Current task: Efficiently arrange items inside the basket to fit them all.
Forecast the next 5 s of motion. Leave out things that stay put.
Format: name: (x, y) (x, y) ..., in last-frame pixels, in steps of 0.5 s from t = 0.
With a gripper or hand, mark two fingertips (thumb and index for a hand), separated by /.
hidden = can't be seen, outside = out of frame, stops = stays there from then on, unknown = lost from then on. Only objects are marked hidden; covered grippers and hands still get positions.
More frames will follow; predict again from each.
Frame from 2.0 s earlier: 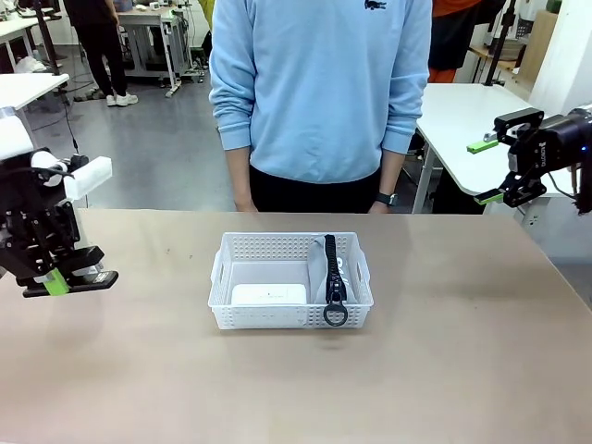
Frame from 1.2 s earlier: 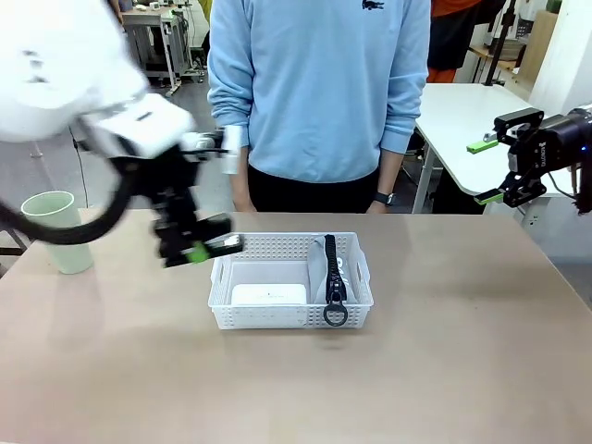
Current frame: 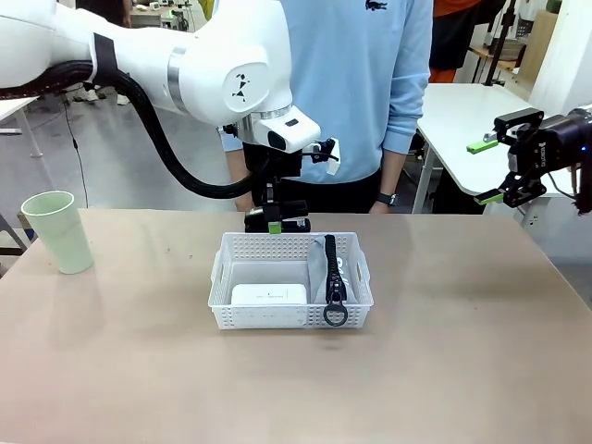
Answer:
black stapler: (277, 219) (275, 237) (272, 253) (276, 265) (276, 269) (277, 272) (277, 272) (277, 272) (277, 272) (277, 274) (275, 284)
hand on the left: (259, 226)/(253, 237) (259, 226)/(253, 237) outside outside outside outside outside (258, 225)/(252, 236) (263, 207)/(257, 214) (267, 246)/(270, 263) (263, 269)/(263, 284)
hand on the right: (366, 227)/(371, 238) (367, 226)/(372, 238) (366, 225)/(371, 237) (365, 225)/(370, 236) (365, 224)/(369, 235) (364, 224)/(368, 235) (362, 224)/(366, 235) (361, 225)/(365, 236) (350, 207)/(355, 214) (295, 246)/(297, 258) (280, 268)/(282, 282)
robot's left gripper: (276, 230)/(277, 217) (274, 253)/(271, 240) (275, 265)/(272, 253) (278, 275)/(274, 264) (276, 275)/(271, 263) (277, 275)/(269, 258) (275, 275)/(265, 250) (229, 236)/(216, 210) (87, 226)/(88, 219) outside outside

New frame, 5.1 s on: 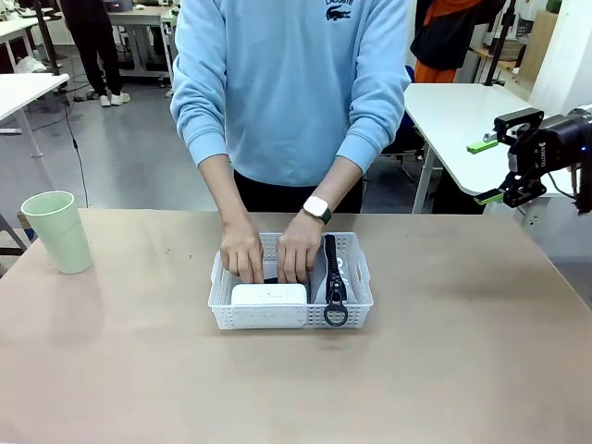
hand on the left: (262, 272)/(260, 286) (242, 203)/(236, 208) (230, 216)/(224, 225) (233, 227)/(227, 238) (236, 225)/(229, 236) (239, 224)/(232, 235) (258, 224)/(252, 235) stops
hand on the right: (279, 271)/(282, 285) (324, 198)/(330, 203) (349, 211)/(354, 218) (349, 219)/(353, 230) (351, 221)/(355, 232) (347, 221)/(352, 232) (353, 222)/(358, 233) (355, 222)/(360, 233) (357, 223)/(362, 234) stops
robot's left gripper: outside outside outside outside outside outside outside outside outside outside (22, 242)/(17, 220)

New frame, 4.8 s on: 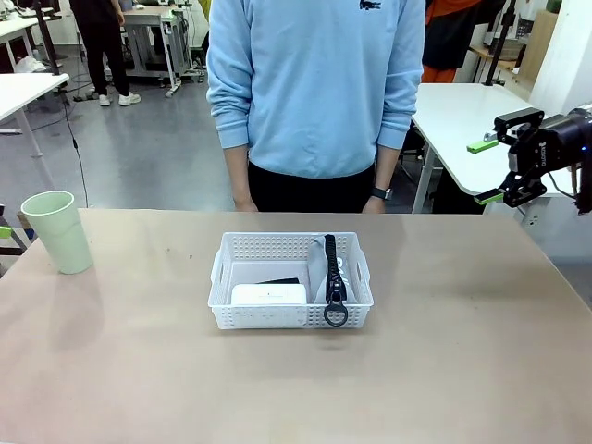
light green cup: (59, 232) (59, 232) (59, 232) (59, 232) (59, 232) (59, 232) (59, 232) (60, 232) (62, 232) (63, 233) (52, 218)
robot's left gripper: (9, 236)/(3, 213) (29, 250)/(25, 228) (46, 255)/(43, 233) (50, 261)/(47, 239) (55, 269)/(54, 246) (62, 270)/(62, 247) (63, 260)/(64, 239) (65, 249)/(66, 229) (72, 245)/(74, 225) (72, 244)/(75, 225) (64, 235)/(67, 214)

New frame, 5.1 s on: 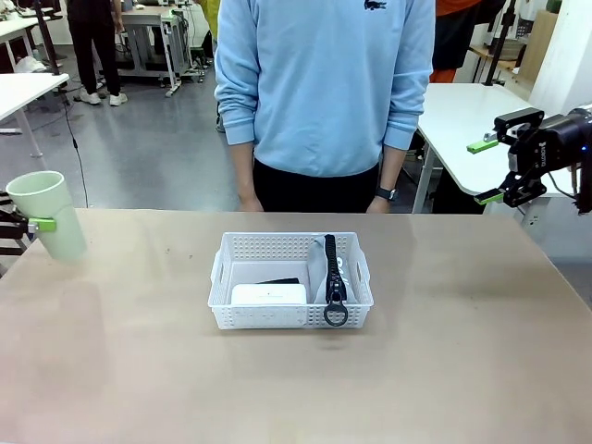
light green cup: (49, 215) (65, 214) (74, 214) (75, 214) (159, 219) (221, 210) (247, 193) (252, 195) (262, 218) (265, 228) (269, 237)
robot's left gripper: (60, 229)/(64, 207) (66, 225)/(73, 193) (79, 236)/(86, 203) (83, 233)/(89, 202) (142, 245)/(151, 209) (244, 227)/(243, 190) (255, 213)/(250, 182) (262, 211)/(256, 176) (271, 236)/(266, 204) (281, 249)/(276, 220) (281, 258)/(275, 230)

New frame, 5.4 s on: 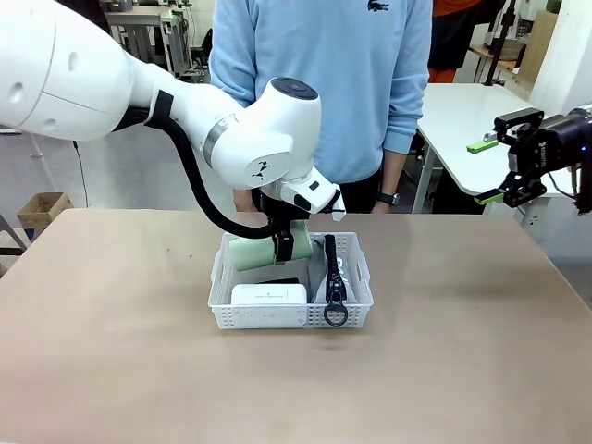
light green cup: (271, 245) (273, 248) (272, 253) (269, 260) stops
robot's left gripper: (279, 260)/(274, 232) (280, 261)/(275, 233) (280, 261)/(275, 230) (265, 250)/(261, 216) (265, 247)/(259, 214) (265, 234)/(256, 208) (170, 205)/(172, 190) (88, 197)/(104, 203) outside/(46, 186) outside/(51, 184) outside/(49, 184)

